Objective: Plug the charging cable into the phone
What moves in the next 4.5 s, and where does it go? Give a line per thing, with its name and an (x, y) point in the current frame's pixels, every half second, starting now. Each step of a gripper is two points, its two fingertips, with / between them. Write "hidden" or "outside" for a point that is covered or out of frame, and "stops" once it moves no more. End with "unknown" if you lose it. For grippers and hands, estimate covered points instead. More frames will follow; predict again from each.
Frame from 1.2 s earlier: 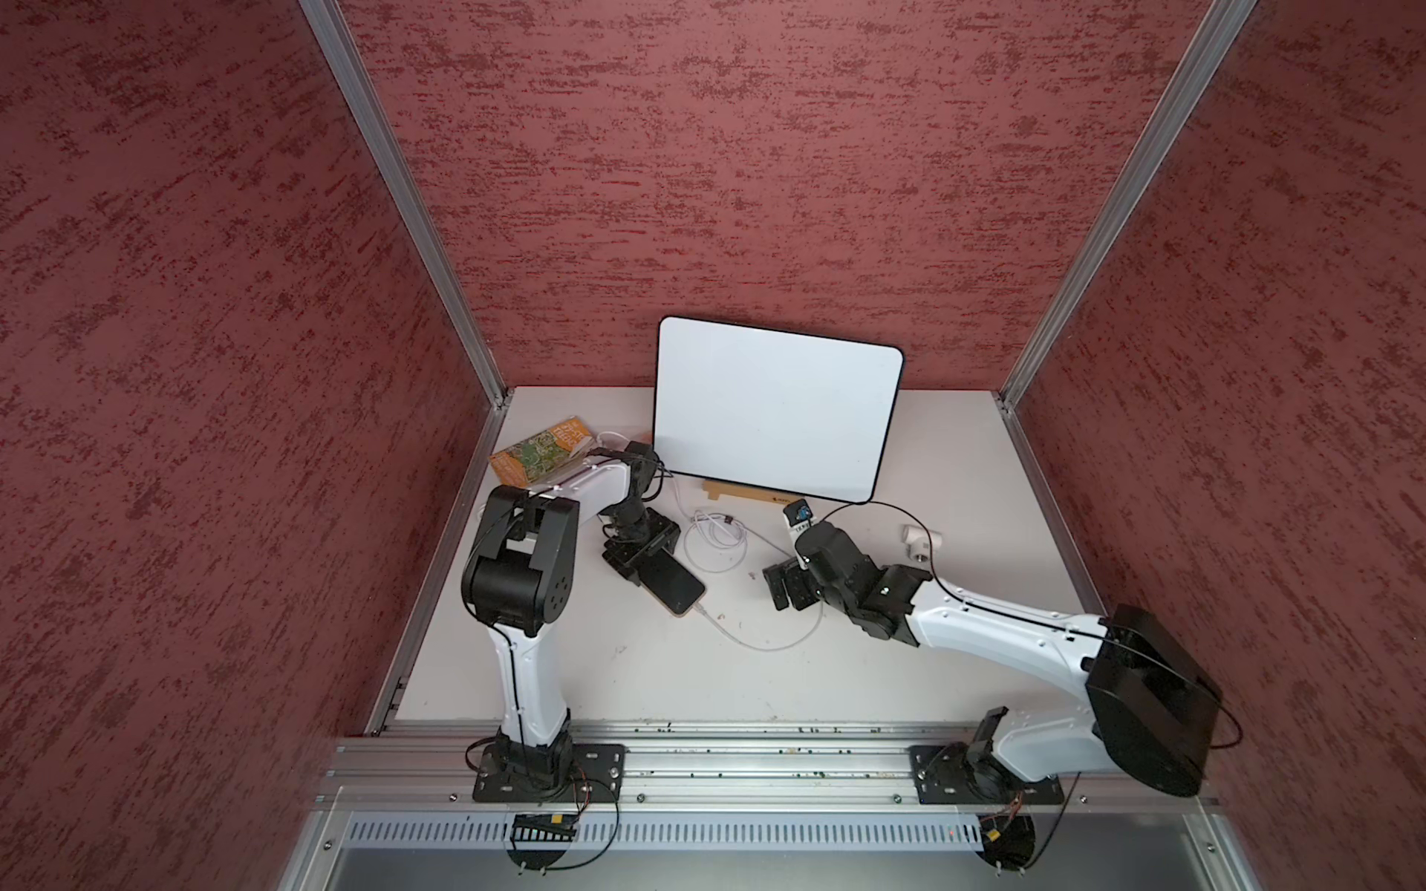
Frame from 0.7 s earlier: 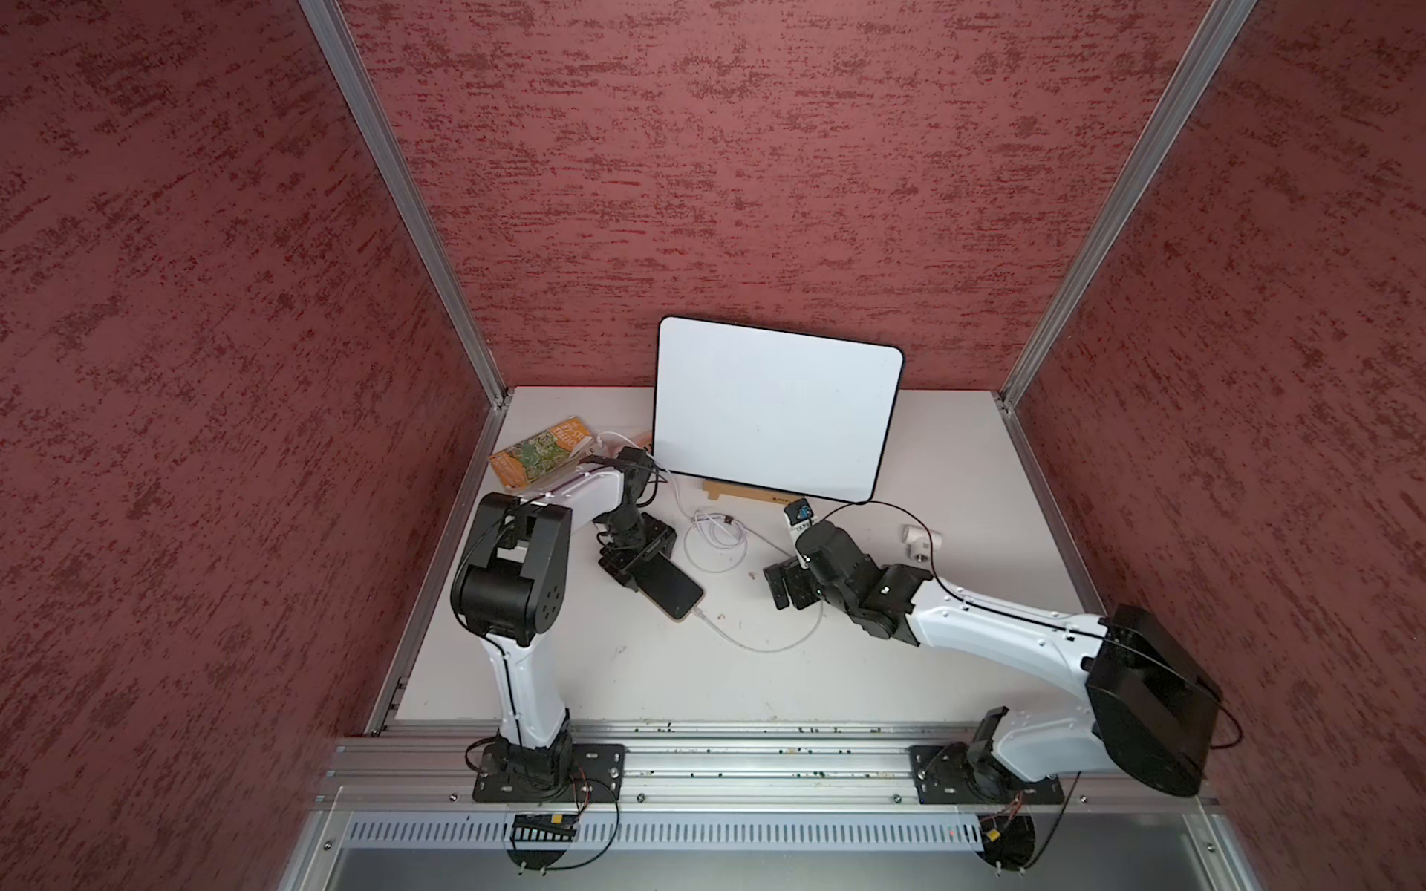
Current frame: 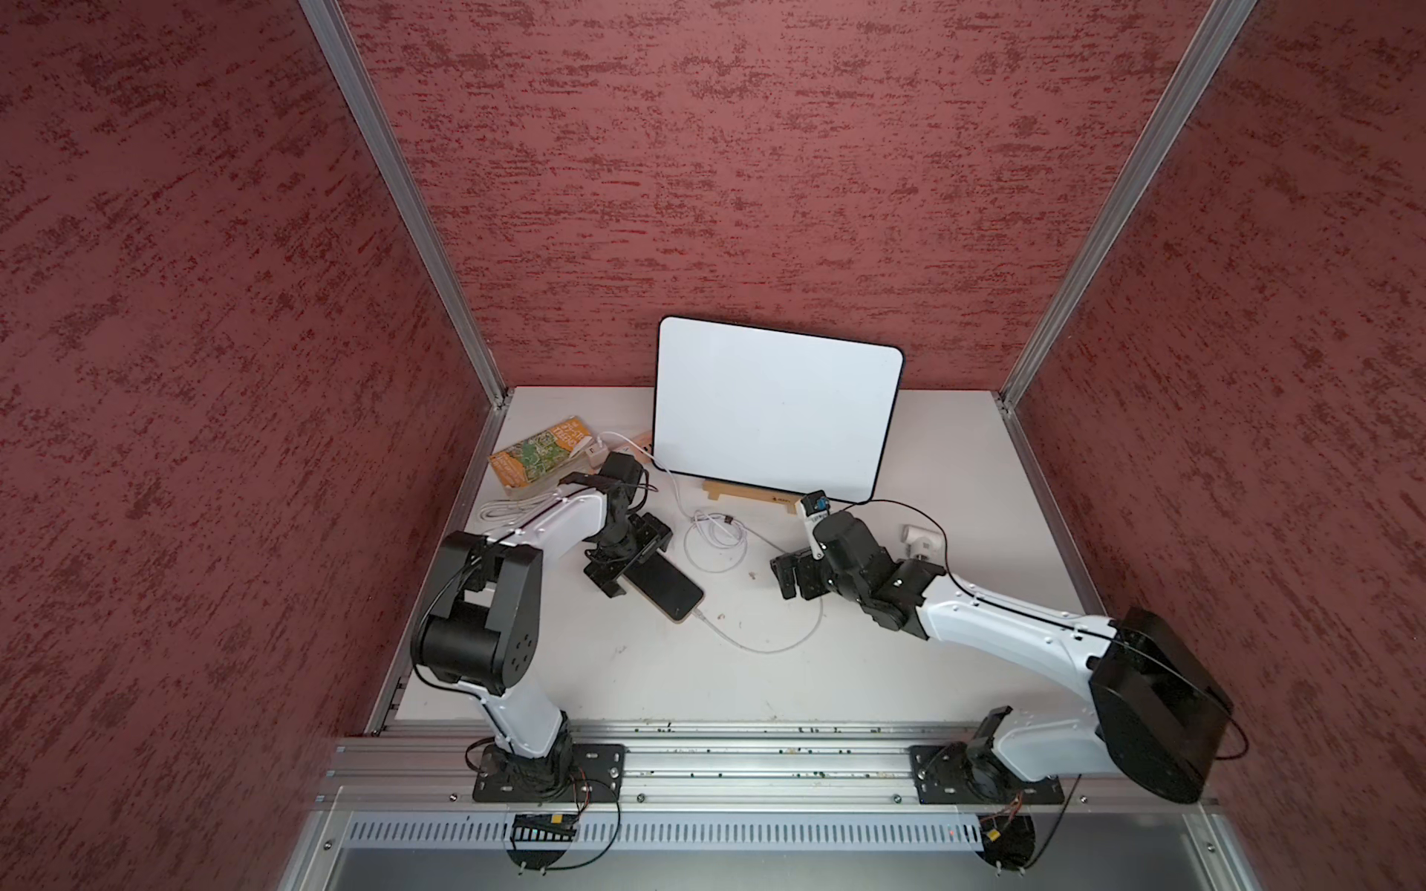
robot's left gripper: (624, 591)/(663, 550) (591, 544)/(636, 505) (568, 535)/(613, 501) (558, 510)/(606, 484) (550, 498)/(599, 474) (537, 499)/(587, 476) (541, 494)/(592, 479) (545, 493)/(597, 484) stops
robot's right gripper: (773, 563)/(822, 547) (810, 531)/(854, 533) (882, 491)/(926, 507) (920, 488)/(976, 497) (916, 501)/(971, 505) (916, 494)/(971, 498) (911, 499)/(965, 502) (909, 499)/(963, 502) (901, 496)/(954, 495) (901, 497)/(953, 496)

